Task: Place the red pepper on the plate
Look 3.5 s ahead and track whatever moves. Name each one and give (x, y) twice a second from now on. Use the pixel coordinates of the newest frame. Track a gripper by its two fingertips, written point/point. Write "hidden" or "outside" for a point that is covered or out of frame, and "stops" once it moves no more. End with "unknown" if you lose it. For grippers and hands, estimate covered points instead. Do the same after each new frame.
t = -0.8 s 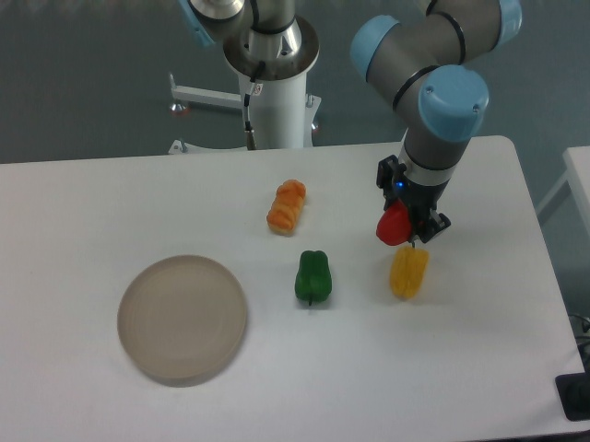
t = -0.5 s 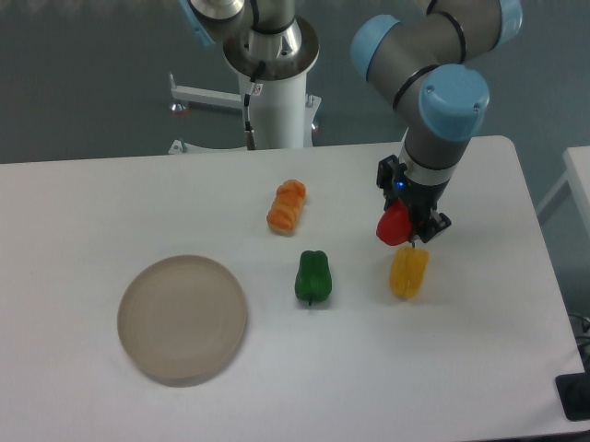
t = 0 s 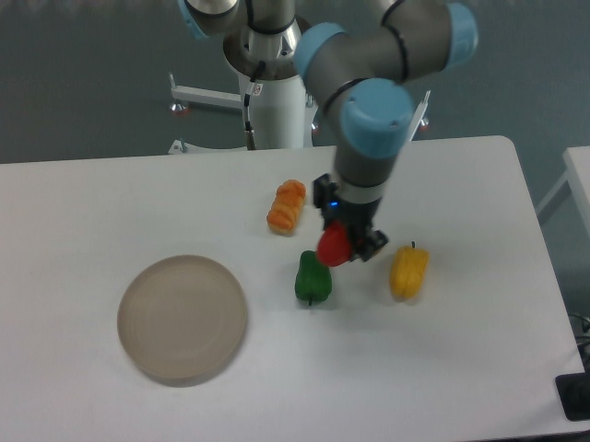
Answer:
red pepper: (336, 244) (252, 274) (182, 299) (178, 305) (179, 311) stops
gripper: (367, 246)/(355, 232) (240, 283)/(228, 271) (196, 302)/(183, 289) (187, 316)/(171, 299) (208, 321)/(175, 288) (343, 292)/(299, 261) (407, 255)/(372, 217) (418, 245)/(389, 204)

